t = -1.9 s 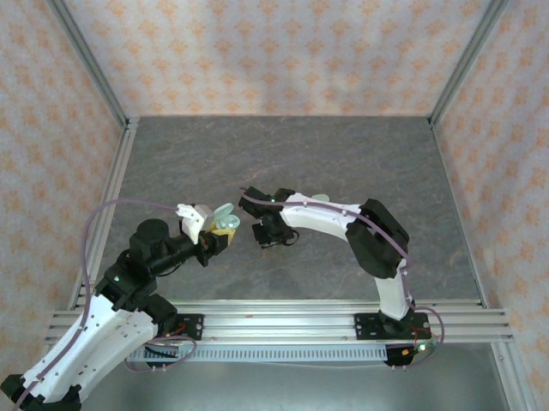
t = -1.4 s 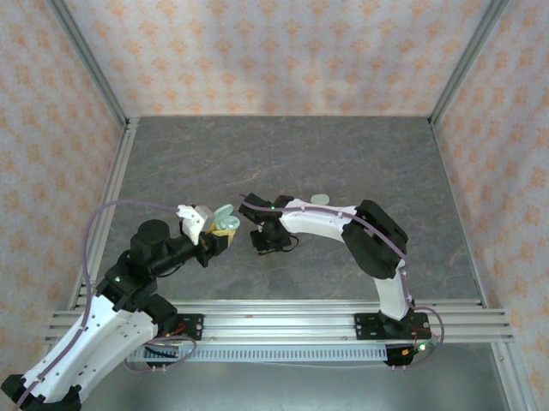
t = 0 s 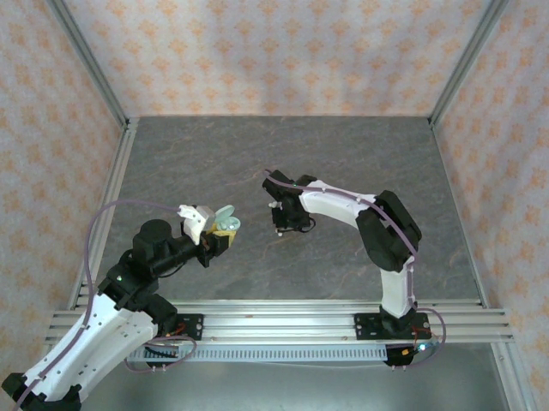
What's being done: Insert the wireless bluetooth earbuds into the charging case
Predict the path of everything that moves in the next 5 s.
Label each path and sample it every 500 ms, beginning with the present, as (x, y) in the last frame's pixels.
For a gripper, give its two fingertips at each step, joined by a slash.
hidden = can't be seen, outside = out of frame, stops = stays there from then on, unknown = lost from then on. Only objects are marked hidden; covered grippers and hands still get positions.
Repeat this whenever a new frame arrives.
robot's right gripper: (284, 229)/(290, 229) (278, 229)/(285, 228) (278, 232)/(286, 230) (277, 231)/(284, 230) (274, 228)/(285, 228) (274, 226)/(283, 228) (268, 229)/(277, 230) (265, 228)/(275, 228) (267, 231)/(276, 230) (268, 228)/(273, 227) (271, 232)/(277, 230)

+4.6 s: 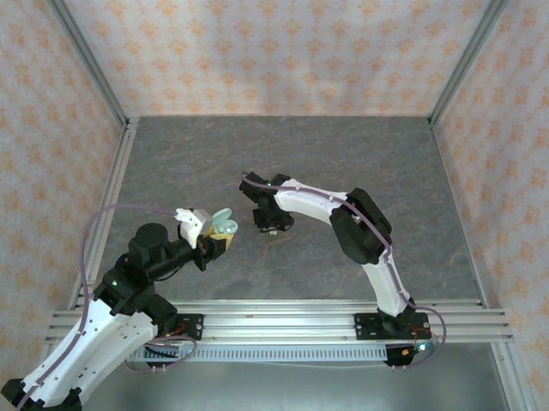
mint green charging case: (224, 222) (223, 222) (226, 216) (230, 209) (232, 208) (234, 207) (234, 207) (234, 207) (235, 208) (235, 207) (237, 204)
mint green earbud: (273, 231) (275, 233) hidden hidden hidden (240, 215) (239, 215) (239, 215) (240, 216) (241, 214) (243, 208)
robot's left gripper: (224, 228)/(230, 234) (223, 228)/(229, 234) (227, 221)/(233, 228) (232, 215)/(237, 221) (235, 212)/(240, 219) stops
robot's right gripper: (268, 230)/(274, 228) (272, 232)/(276, 231) (285, 208)/(288, 209) (264, 193)/(265, 193) (243, 205)/(244, 205) (244, 207)/(245, 206) (242, 205)/(243, 204) (241, 206)/(244, 204) (240, 208)/(246, 205) (246, 206)/(255, 201) (259, 174)/(270, 173)

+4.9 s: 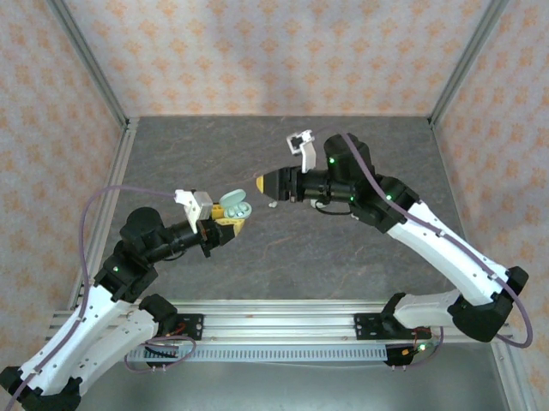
mint green charging case: (236, 205) (240, 200) (244, 197) (244, 196) (243, 193) (242, 191) (243, 188) (243, 184) (232, 198) hidden hidden
mint green earbud: (242, 210) (246, 204) (250, 200) (250, 197) hidden hidden hidden hidden hidden hidden hidden
robot's left gripper: (238, 211)/(242, 218) (242, 206)/(247, 213) (246, 201)/(251, 209) (244, 198)/(249, 205) (243, 193)/(248, 200) (241, 191)/(247, 197) (240, 189)/(250, 200) (207, 193)/(234, 215) (175, 220)/(207, 227) (171, 229)/(203, 230) (169, 228)/(202, 228)
robot's right gripper: (258, 182)/(268, 180) (247, 174)/(260, 178) (244, 178)/(256, 184) (246, 182)/(256, 189) (245, 182)/(253, 191) (241, 183)/(246, 192) (242, 186)/(245, 191) (246, 179)/(250, 183) (233, 199)/(238, 202) (226, 198)/(234, 203) (238, 195)/(253, 199)

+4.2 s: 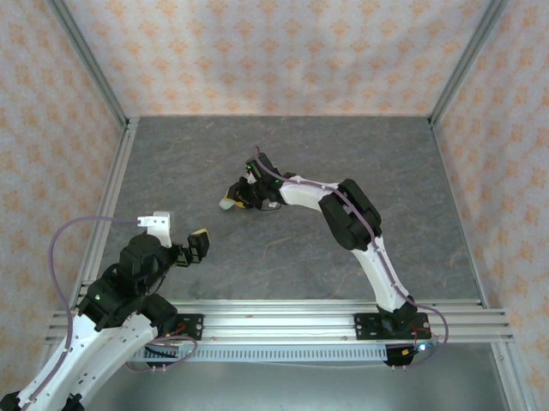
mint green charging case: hidden hidden hidden (320, 200) (320, 200) (324, 203) (324, 205) (316, 216) (305, 222) (294, 221) (292, 220)
robot's left gripper: (171, 228)/(204, 231) (170, 229)/(202, 229) (181, 224)/(214, 227) (257, 190)/(279, 207) (308, 188)/(320, 208) (320, 198)/(329, 214) (322, 203)/(327, 212) (312, 218)/(316, 225) (304, 216)/(308, 224) (289, 220)/(293, 228) (289, 220)/(294, 228)
robot's right gripper: (228, 199)/(233, 202) (231, 199)/(242, 205) (252, 181)/(268, 184) (341, 196)/(357, 206) (350, 211)/(365, 223) (351, 211)/(366, 223) (353, 212)/(368, 225) (347, 213)/(360, 225) (322, 209)/(332, 221) (306, 206)/(317, 217) (291, 217)/(300, 224)

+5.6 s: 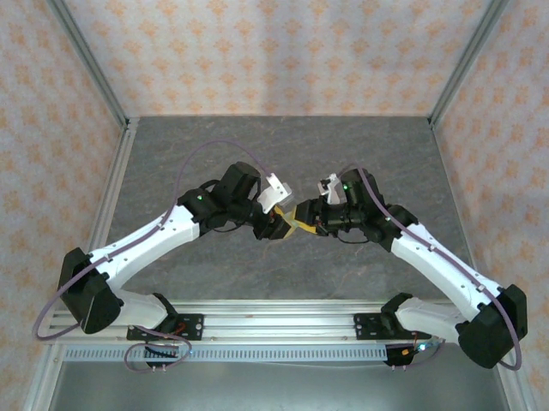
mint green charging case: (290, 219) (287, 212) (283, 206) (280, 199) (279, 193) stops
robot's left gripper: (287, 220)/(292, 228) (288, 218)/(293, 226) (281, 209)/(292, 225) (249, 193)/(264, 211) (269, 192)/(278, 210) (279, 186)/(285, 202) (281, 186)/(286, 199) (281, 186)/(286, 200) (281, 187)/(286, 200) (281, 187)/(286, 199) (279, 193)/(281, 199)
robot's right gripper: (291, 217)/(296, 222) (285, 216)/(291, 221) (282, 209)/(285, 214) (279, 193)/(281, 199) (278, 187)/(279, 193) (278, 187)/(278, 193) (278, 186)/(278, 192) (277, 185)/(278, 191) (277, 185)/(278, 191) (277, 185)/(278, 191) (286, 177)/(289, 189)

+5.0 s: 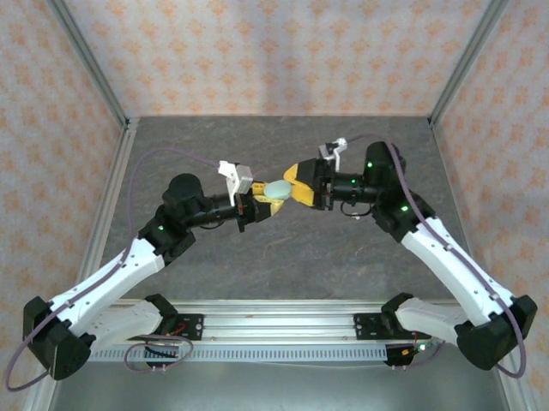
mint green charging case: (278, 190) (267, 205) (266, 209) stops
robot's left gripper: (279, 193)/(281, 199) (267, 207)/(270, 214) (267, 212)/(269, 219) (269, 213)/(270, 221) (268, 212)/(270, 219) (269, 217)/(270, 224) stops
robot's right gripper: (285, 177)/(289, 190) (299, 199)/(308, 191) (279, 224)/(287, 207) (274, 219)/(279, 205) (274, 213)/(279, 203) (279, 188)/(287, 180) (285, 198)/(294, 186) (277, 226)/(285, 206) (276, 219)/(287, 198) (275, 216)/(286, 197) (273, 209)/(281, 195)

